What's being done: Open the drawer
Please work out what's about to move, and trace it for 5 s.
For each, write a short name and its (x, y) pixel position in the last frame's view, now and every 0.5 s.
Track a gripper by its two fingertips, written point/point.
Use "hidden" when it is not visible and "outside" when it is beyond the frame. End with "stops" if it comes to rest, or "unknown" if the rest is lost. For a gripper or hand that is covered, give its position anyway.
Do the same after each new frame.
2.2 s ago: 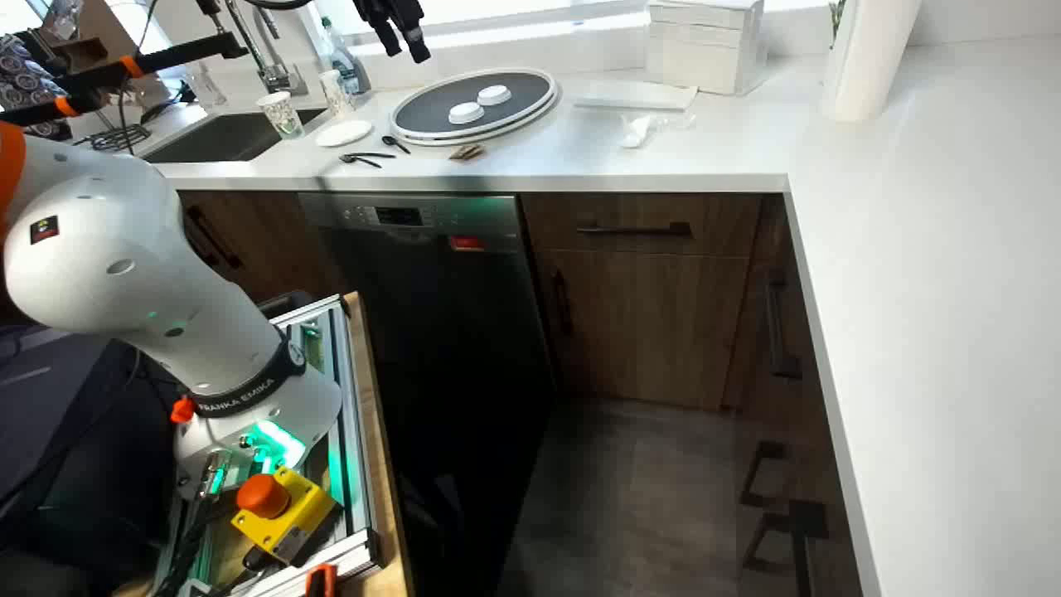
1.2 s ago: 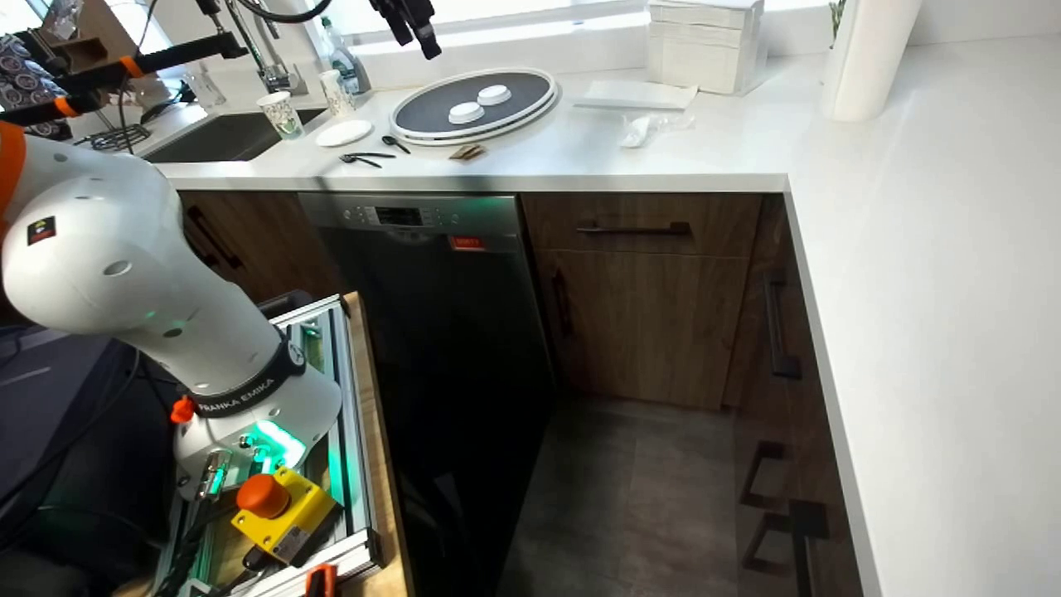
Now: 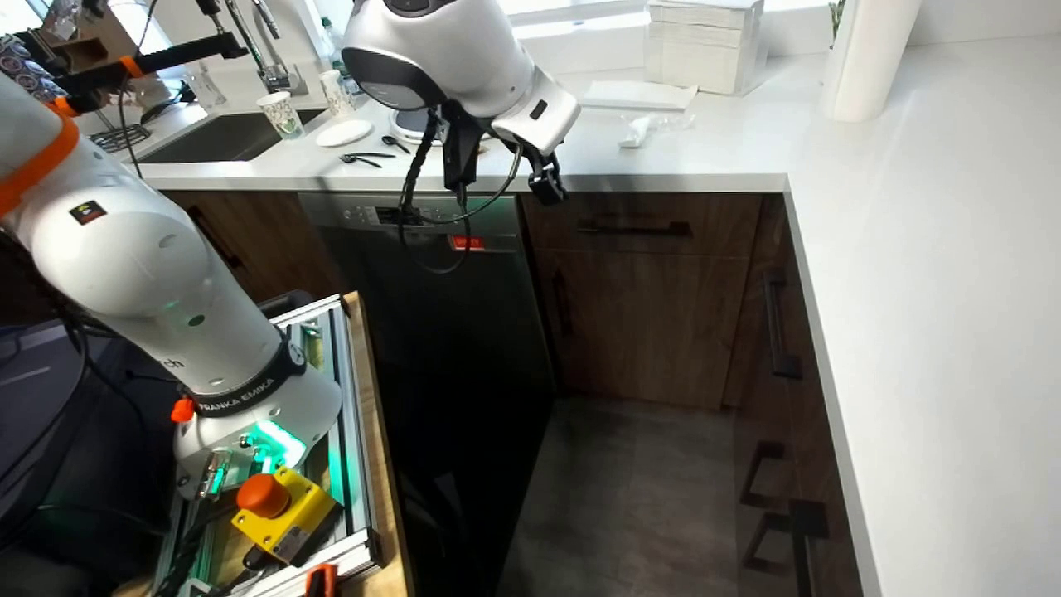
gripper: (562, 197)/(556, 146) (566, 196)/(560, 146) (568, 201)/(564, 151) (580, 233)/(582, 186) (592, 262)/(588, 217) (597, 266)/(593, 223) (612, 261)/(610, 217) (617, 266)/(620, 223) (620, 268)/(626, 226) stops

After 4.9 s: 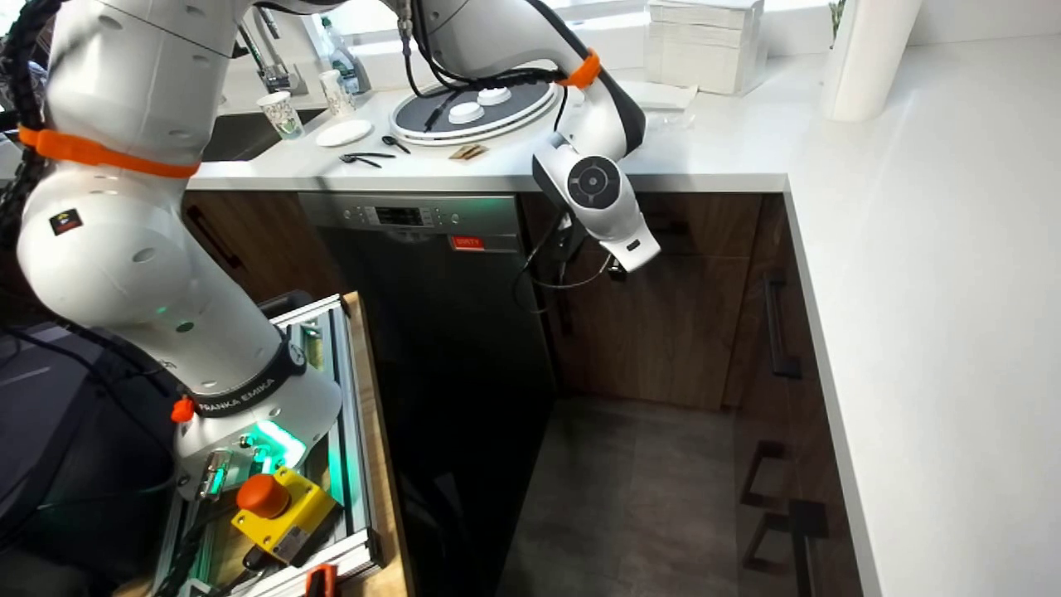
dark wooden drawer: (640, 224) (640, 224) (638, 234) (637, 240) stops
gripper: (624, 270)/(632, 230) (623, 272)/(629, 232) (621, 295)/(627, 255) (617, 314)/(624, 272) (618, 317)/(626, 271) (608, 290)/(613, 239) (581, 248)/(574, 201) (589, 248)/(578, 201) (599, 222)/(575, 195) (593, 191)/(584, 187) (597, 182)/(596, 182)

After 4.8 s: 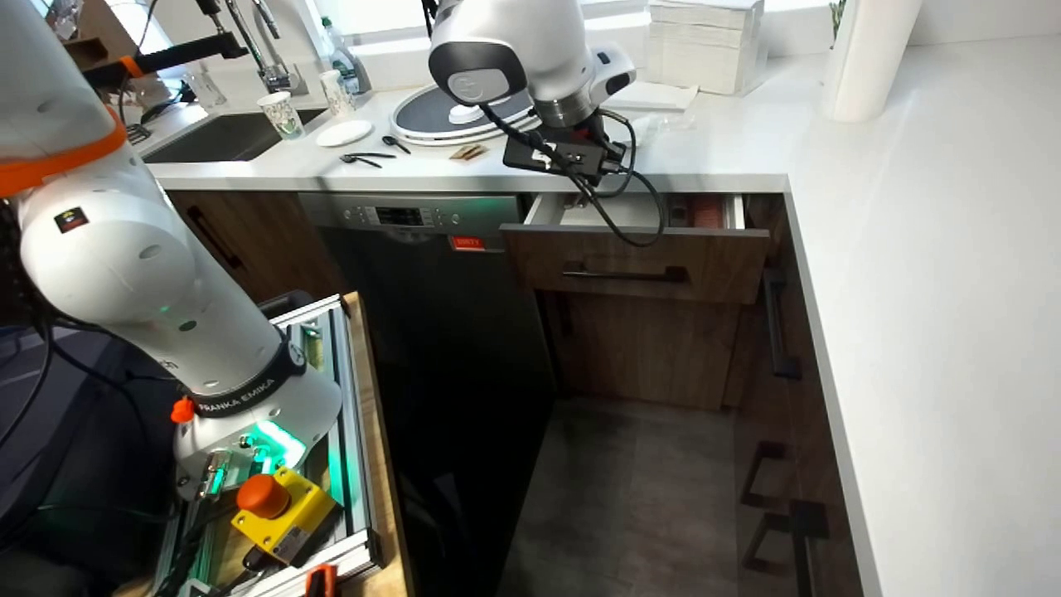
dark wooden drawer: (635, 247) (635, 247) (635, 247) (635, 247) (635, 247) (634, 251) (633, 256) (630, 265) (627, 276) stops
gripper: (595, 183)/(594, 183) (597, 182)/(597, 182) (590, 214)/(590, 214) (593, 218)/(593, 218) (594, 226)/(594, 227) (599, 233)/(598, 233) (598, 244)/(598, 244) (591, 260)/(590, 260) (580, 276)/(579, 276) (570, 252)/(570, 252) (570, 154)/(557, 155)

